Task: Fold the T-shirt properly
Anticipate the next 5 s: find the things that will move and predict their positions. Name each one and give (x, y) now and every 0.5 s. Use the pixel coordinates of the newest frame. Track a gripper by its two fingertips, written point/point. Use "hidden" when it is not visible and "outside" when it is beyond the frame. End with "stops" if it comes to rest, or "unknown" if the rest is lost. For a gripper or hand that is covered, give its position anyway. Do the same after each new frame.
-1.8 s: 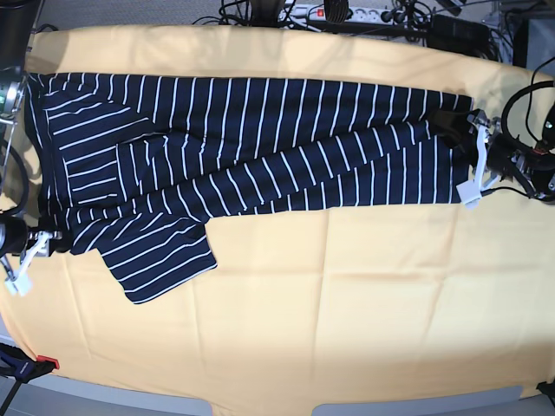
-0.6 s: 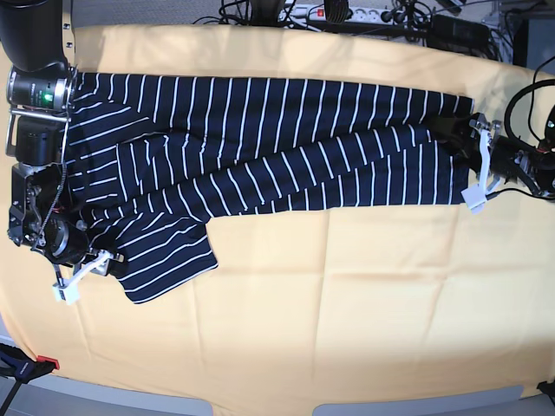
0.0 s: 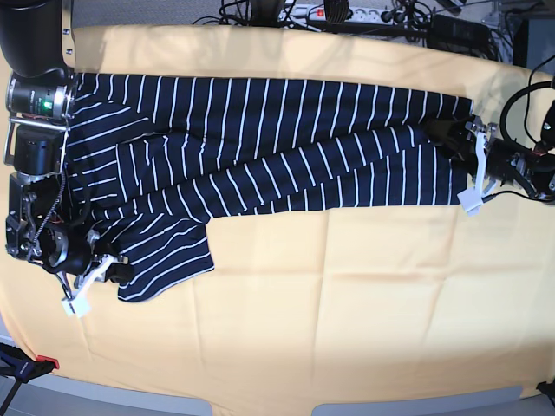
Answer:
navy striped T-shirt: (237, 156) (243, 148) (247, 146) (248, 146) (248, 146) (248, 146) (248, 146) (248, 146) (248, 146) (257, 148) (272, 152)
robot's left gripper: (437, 139)/(426, 124) (436, 141)/(426, 126) (436, 141)/(426, 126) (446, 153)/(435, 137) (454, 162)/(442, 146) (500, 230)/(486, 219) (511, 194)/(497, 192) (467, 152)/(455, 152) (444, 154)/(438, 153) (452, 173)/(451, 173) (493, 182)/(490, 182)
robot's right gripper: (136, 282)/(134, 282) (139, 228)/(137, 229) (133, 147)/(131, 149) (95, 137)/(93, 139) (102, 131)/(85, 152) (94, 197)/(93, 197) (104, 162)/(103, 163) (107, 156)/(106, 156) (108, 156)/(107, 156) (117, 171)/(113, 172) (120, 172)/(114, 175)

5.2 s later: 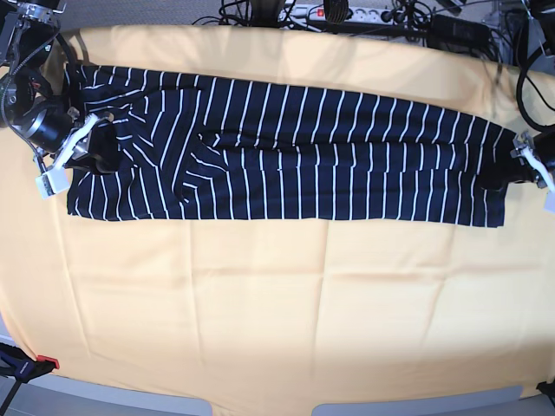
navy striped T-shirt: (277, 153) (263, 153) (234, 151) (229, 150) (225, 149) (225, 149) (225, 149) (215, 150) (162, 156) (176, 167) (231, 166)
robot's left gripper: (485, 186)/(484, 185) (440, 196)/(438, 195) (353, 194)/(351, 191) (330, 206)/(320, 190) (324, 193)/(323, 192) (342, 176)/(342, 176) (341, 169)/(341, 169) (340, 170)/(340, 170) (382, 191)/(382, 191) (384, 188)/(384, 188) (383, 184)/(383, 184)
robot's right gripper: (120, 172)/(114, 175) (126, 171)/(119, 174) (126, 171)/(119, 174) (126, 170)/(120, 173) (126, 170)/(120, 173) (75, 186)/(50, 188) (104, 146)/(88, 145) (108, 159)/(106, 159) (40, 182)/(37, 182) (100, 193)/(96, 194) (249, 184)/(246, 188)

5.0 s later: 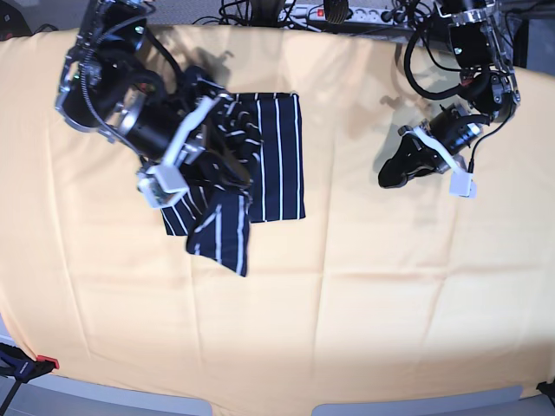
navy striped T-shirt: (231, 166) (259, 160) (263, 159) (262, 159) (262, 160) (259, 164) (263, 176) (268, 189) (274, 202) (275, 199) (276, 195)
robot's left gripper: (383, 184)/(383, 184) (384, 182)/(384, 182) (369, 161)/(368, 161) (272, 104)/(272, 103) (273, 96)/(272, 96) (293, 131)/(293, 130) (350, 241)/(350, 240) (360, 263)/(359, 263) (420, 258)/(420, 258) (416, 239)/(416, 239) (409, 220)/(409, 220)
robot's right gripper: (249, 184)/(246, 188) (355, 159)/(333, 196) (240, 223)/(238, 224) (201, 247)/(200, 248) (212, 232)/(211, 234) (214, 175)/(214, 176) (192, 127)/(191, 128) (175, 189)/(174, 190) (196, 189)/(195, 189) (220, 107)/(219, 108) (196, 144)/(195, 145)

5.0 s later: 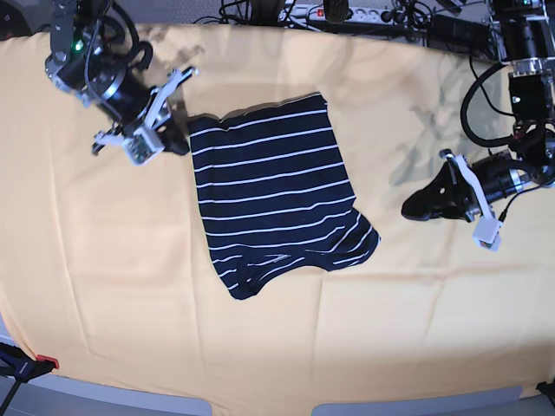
navy striped T-shirt: (276, 195) (276, 195) (277, 195) (281, 188) (282, 185) stops
robot's left gripper: (408, 217)/(408, 216) (407, 215)/(407, 215) (407, 215)/(407, 215) (407, 215)/(407, 214) (407, 215)/(407, 215) (406, 213)/(405, 213) (406, 213)/(406, 212) (403, 202)/(403, 202) (407, 202)/(407, 202) (417, 181)/(417, 181) (403, 90)/(402, 90)
robot's right gripper: (193, 151)/(192, 152) (208, 158)/(207, 159) (211, 143)/(210, 144) (240, 110)/(239, 110) (210, 103)/(209, 105) (251, 119)/(250, 120) (197, 113)/(196, 114) (281, 127)/(280, 128) (243, 108)/(243, 109) (221, 126)/(219, 128) (142, 78)/(141, 79)

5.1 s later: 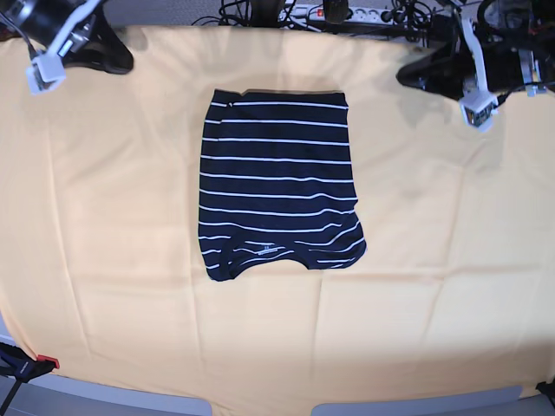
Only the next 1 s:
robot's left gripper: (402, 78)/(401, 78) outside outside
robot's right gripper: (129, 70)/(127, 71) outside outside

